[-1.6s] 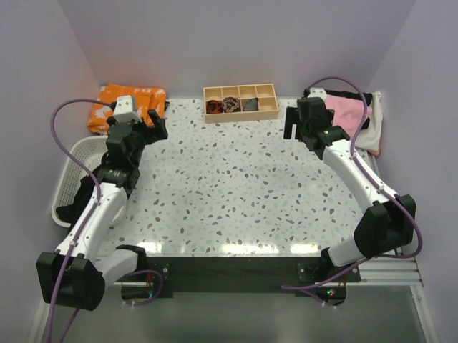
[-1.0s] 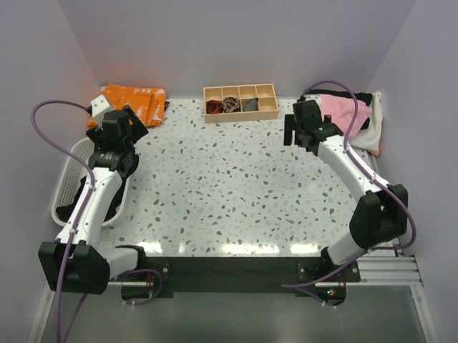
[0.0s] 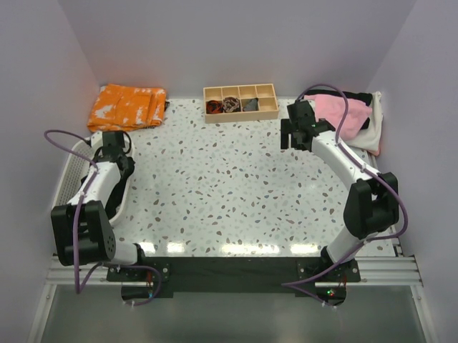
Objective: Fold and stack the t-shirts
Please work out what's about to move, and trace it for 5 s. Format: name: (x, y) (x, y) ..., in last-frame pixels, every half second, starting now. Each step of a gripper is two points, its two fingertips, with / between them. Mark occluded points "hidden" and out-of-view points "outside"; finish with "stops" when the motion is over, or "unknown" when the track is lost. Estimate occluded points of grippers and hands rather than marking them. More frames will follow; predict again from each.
black t-shirt: (102, 190) (132, 174) (163, 157) (198, 186) (223, 217) (223, 217) (223, 217) (223, 216) (228, 156) (243, 167) (249, 185)
robot's left gripper: (124, 170)/(124, 170) (106, 116)/(106, 116) (141, 81)/(141, 81) (218, 130)/(219, 132) (216, 152)/(231, 154) (161, 167)/(181, 160) (154, 187)/(174, 178) (172, 191)/(172, 191) (243, 110)/(243, 111) (263, 187)/(263, 187) (210, 158)/(232, 168)
robot's right gripper: (290, 145)/(315, 145) (288, 146)/(313, 145) (286, 145)/(311, 146) (289, 142)/(315, 143) (283, 143)/(308, 145) (233, 171)/(252, 166) (212, 186)/(230, 176) (222, 183)/(240, 172) (271, 155)/(295, 151) (292, 162)/(316, 162) (276, 158)/(300, 159)

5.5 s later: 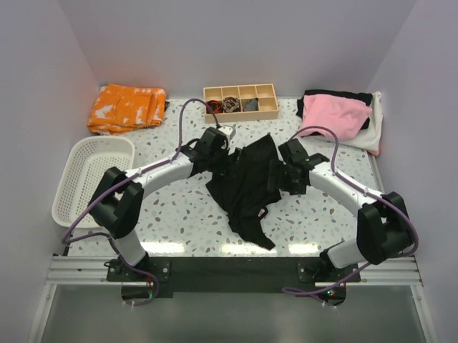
black t-shirt: (249, 185) (249, 185) (251, 185) (268, 184) (283, 183) (283, 183) (283, 183) (279, 182) (246, 163) (257, 173) (296, 195)
robot's left gripper: (214, 165)/(235, 172) (214, 161)/(235, 167) (214, 162)/(234, 168) (209, 164)/(228, 168) (218, 169)/(237, 172) (242, 152)/(261, 157) (248, 154)/(267, 161) (248, 157)/(248, 157) (172, 106)/(172, 106) (129, 126)/(132, 125) (175, 152)/(198, 154)
robot's right gripper: (270, 190)/(290, 193) (277, 194)/(287, 199) (274, 196)/(274, 196) (313, 143)/(313, 143) (335, 148)/(335, 148) (333, 149)/(334, 149) (333, 149)/(334, 149) (334, 150)/(334, 150) (348, 134)/(348, 134) (337, 140)/(337, 140) (329, 136)/(329, 136)

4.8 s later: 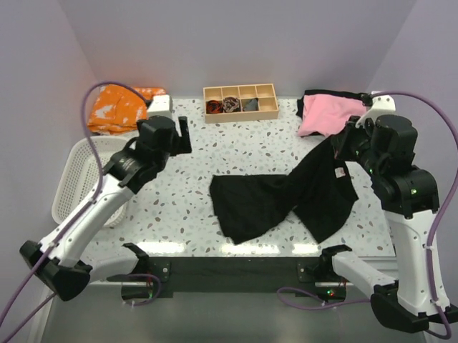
black t-shirt: (290, 196) (305, 193) (308, 192) (308, 192) (308, 192) (310, 189) (256, 170) (232, 161) (276, 190) (304, 210) (308, 212)
robot's left gripper: (161, 138)/(186, 136) (220, 177)/(238, 188) (253, 211)/(265, 228) (282, 208)/(293, 227) (287, 223)/(290, 230) (280, 213)/(280, 213) (179, 122)/(179, 122) (115, 138)/(115, 138) (105, 125)/(111, 126) (212, 168)/(220, 171) (251, 208)/(264, 222)
robot's right gripper: (333, 137)/(333, 137) (324, 137)/(324, 137) (324, 137)/(324, 137) (324, 137)/(324, 137) (325, 137)/(325, 137) (325, 137)/(325, 137) (336, 135)/(336, 135) (371, 130)/(371, 130) (382, 133)/(383, 133) (322, 145)/(322, 145) (332, 138)/(332, 138)

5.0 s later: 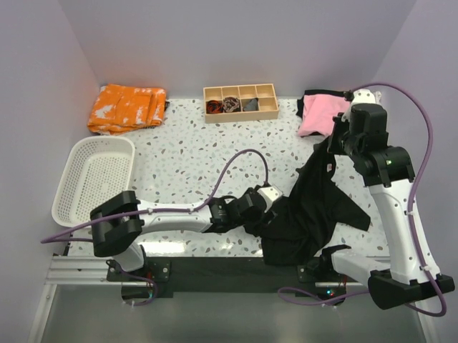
black t-shirt: (308, 212) (308, 212) (308, 212) (292, 203) (230, 183) (223, 186) (214, 167) (213, 166) (213, 166) (213, 166) (220, 170)
robot's left gripper: (251, 210)/(265, 224) (240, 226)/(254, 238) (253, 234)/(253, 234) (242, 184)/(242, 184) (160, 135)/(160, 135) (161, 137)/(161, 137) (144, 115)/(151, 113) (175, 132)/(188, 130) (181, 196)/(191, 194) (174, 196)/(185, 194) (160, 191)/(171, 189)
robot's right gripper: (332, 138)/(332, 138) (332, 138)/(332, 138) (332, 138)/(332, 138) (333, 138)/(333, 138) (328, 143)/(328, 143) (307, 143)/(307, 143) (276, 113)/(298, 117) (278, 147)/(302, 149) (271, 197)/(292, 196) (275, 201)/(275, 201) (292, 207)/(292, 207)

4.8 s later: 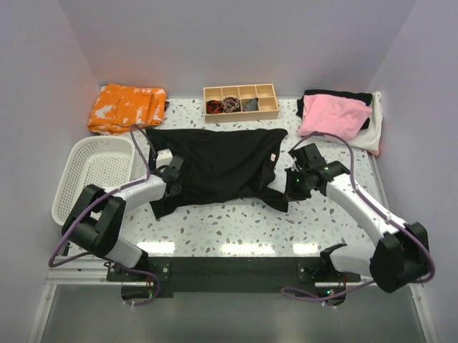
black t-shirt: (215, 166) (231, 180) (240, 188) stops
robot's left gripper: (161, 193)/(171, 190) (164, 186)/(174, 185) (171, 180)/(181, 179) (179, 177)/(189, 176) (188, 171)/(188, 171) (188, 167)/(189, 167) (176, 154)/(176, 154) (165, 135)/(166, 135) (171, 153)/(172, 152) (175, 153)/(175, 153) (173, 149)/(179, 148)
robot's right gripper: (284, 200)/(284, 200) (302, 226)/(315, 228) (289, 182)/(311, 186) (289, 170)/(309, 176) (285, 178)/(302, 182) (284, 177)/(303, 181) (288, 176)/(307, 180) (297, 163)/(317, 169) (297, 157)/(305, 161) (303, 153)/(304, 153) (307, 150)/(309, 151)

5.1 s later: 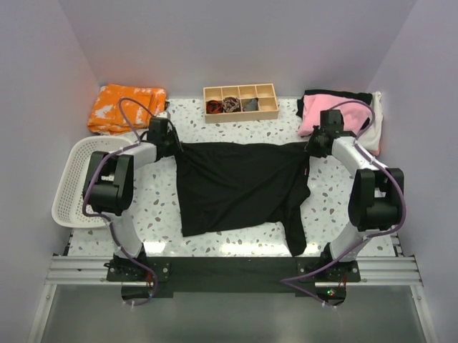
black t-shirt: (242, 186) (242, 186) (242, 186) (240, 184) (238, 182) (229, 178) (225, 177) stops
robot's left gripper: (177, 150)/(182, 149) (182, 153)/(184, 153) (186, 152)/(186, 152) (179, 134)/(179, 134) (167, 131)/(167, 131) (159, 128)/(161, 127) (162, 128)/(180, 124) (169, 198)/(186, 193) (158, 223)/(174, 215) (159, 220)/(173, 212) (166, 212)/(166, 212)
robot's right gripper: (306, 152)/(308, 153) (305, 155)/(307, 156) (304, 156)/(307, 157) (305, 156)/(307, 157) (308, 151)/(308, 151) (292, 145)/(310, 153) (288, 171)/(307, 178) (271, 211)/(292, 209) (272, 233)/(294, 227) (274, 232)/(285, 228) (288, 223)/(288, 223)

